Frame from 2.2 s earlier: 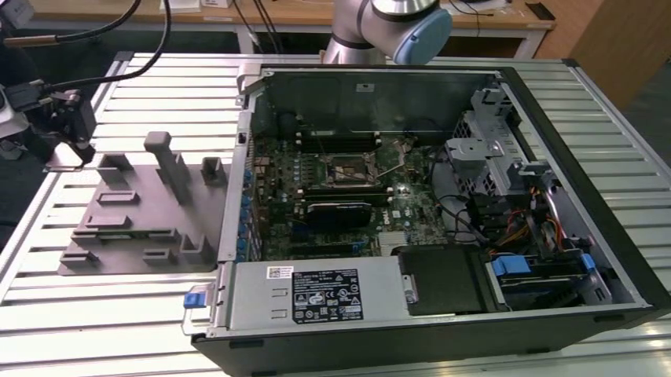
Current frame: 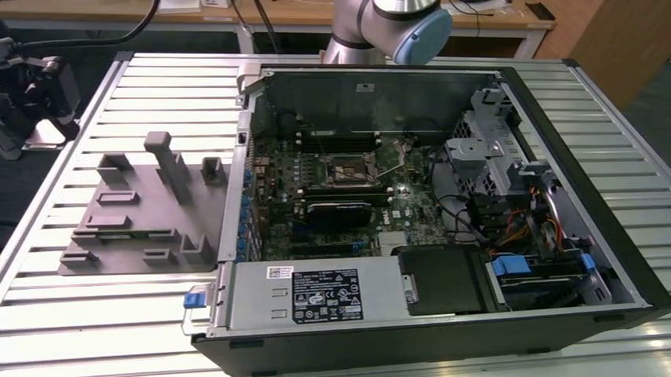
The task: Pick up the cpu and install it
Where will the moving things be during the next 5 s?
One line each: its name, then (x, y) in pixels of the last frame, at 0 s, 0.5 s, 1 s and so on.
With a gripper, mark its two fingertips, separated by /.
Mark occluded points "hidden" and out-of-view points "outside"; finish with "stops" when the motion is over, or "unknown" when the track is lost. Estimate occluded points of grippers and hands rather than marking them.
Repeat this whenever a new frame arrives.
silver square CPU: (45, 134) (40, 129) (35, 124) (32, 118) (28, 113) (25, 110) (25, 109) (34, 108) (46, 108) (60, 108) (75, 108)
gripper: (78, 141)/(41, 141) (74, 135)/(36, 136) (70, 130)/(32, 131) (67, 126)/(28, 126) (64, 121)/(24, 121) (60, 116)/(21, 116) (60, 116)/(20, 116) (67, 116)/(28, 116) (80, 116)/(40, 116) (94, 116)/(55, 116) (107, 116)/(68, 116)

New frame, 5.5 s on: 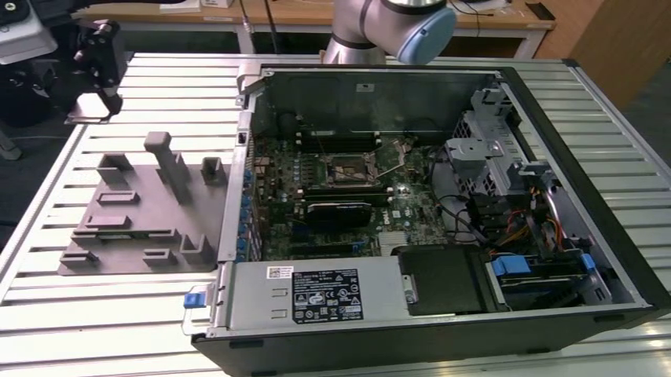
silver square CPU: (89, 108) (101, 108) (113, 108) (125, 108) (136, 108) (148, 108) (158, 108) (169, 107) (180, 107) (191, 107) (201, 107)
gripper: (119, 116)/(80, 116) (130, 116)/(92, 116) (142, 116)/(103, 116) (153, 116)/(115, 116) (164, 116)/(126, 116) (175, 116)/(137, 116) (186, 116)/(148, 116) (196, 116)/(158, 116) (206, 116)/(169, 116) (216, 116)/(179, 115) (226, 115)/(189, 115)

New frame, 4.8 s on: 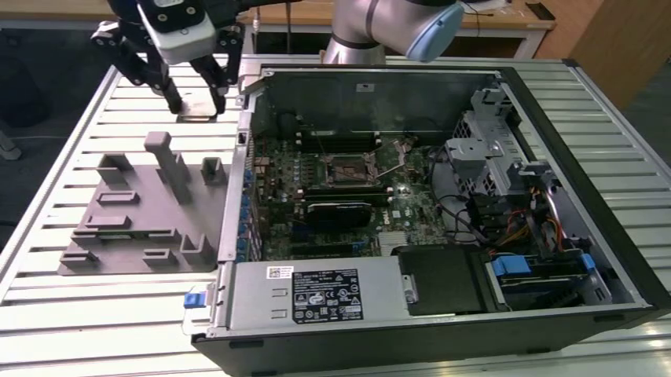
silver square CPU: (197, 107) (208, 107) (218, 107) (229, 107) (240, 107) (251, 106) (263, 106) (274, 106) (283, 106) (293, 106) (299, 106)
gripper: (222, 115)/(184, 115) (232, 115)/(194, 115) (241, 115)/(204, 115) (252, 115)/(215, 115) (262, 115)/(225, 115) (273, 115)/(236, 115) (283, 115)/(247, 115) (294, 115)/(258, 115) (304, 115)/(268, 115) (313, 115)/(278, 115) (319, 115)/(283, 115)

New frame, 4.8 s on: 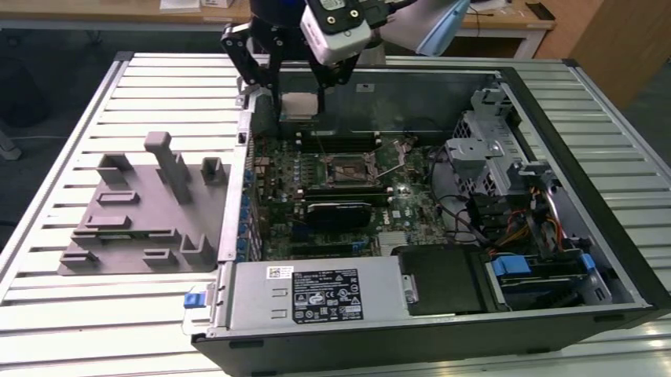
silver square CPU: (299, 106) (299, 107) (300, 108) (301, 110) (302, 112) (303, 114) (304, 116) (304, 118) stops
gripper: (318, 115)/(282, 115) (319, 115)/(283, 115) (320, 116)/(284, 116) (321, 118)/(285, 118) (322, 121)/(287, 121) (323, 123)/(288, 123) (323, 124)/(288, 124) (323, 126)/(288, 126) stops

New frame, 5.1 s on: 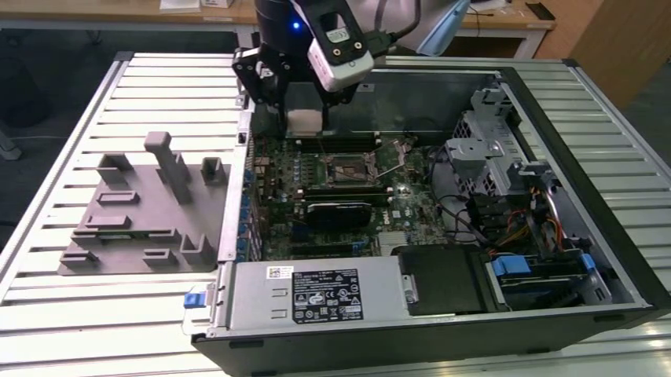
silver square CPU: (304, 123) (309, 124) (314, 126) (322, 128) (330, 129) (334, 130) (337, 131) (340, 134) (344, 136) stops
gripper: (322, 131)/(288, 131) (323, 133)/(290, 133) (330, 135)/(296, 135) (337, 136)/(304, 136) (345, 137)/(312, 137) (350, 138)/(317, 138) (353, 139)/(320, 139) (356, 141)/(323, 142) (359, 143)/(327, 144) stops

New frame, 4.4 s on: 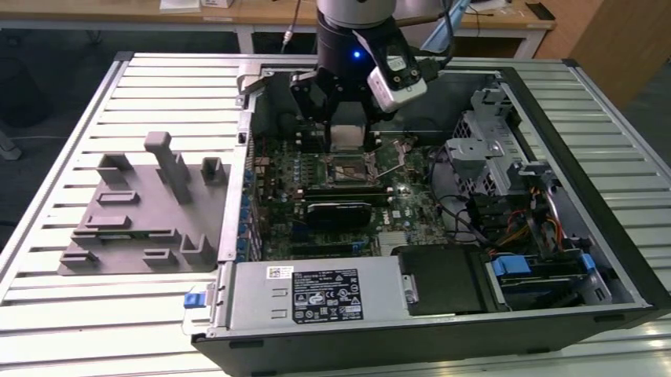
silver square CPU: (347, 137) (348, 138) (349, 139) (349, 141) (350, 141) (350, 142) (350, 142) (351, 143) (352, 146) (353, 149) (354, 152)
gripper: (361, 145)/(330, 145) (362, 146)/(331, 146) (363, 147)/(332, 147) (363, 147)/(333, 148) (363, 148)/(334, 148) (363, 148)/(335, 148) (363, 147)/(335, 148) (362, 145)/(334, 146) (362, 149)/(334, 149) (364, 152)/(337, 152) (365, 156)/(339, 156)

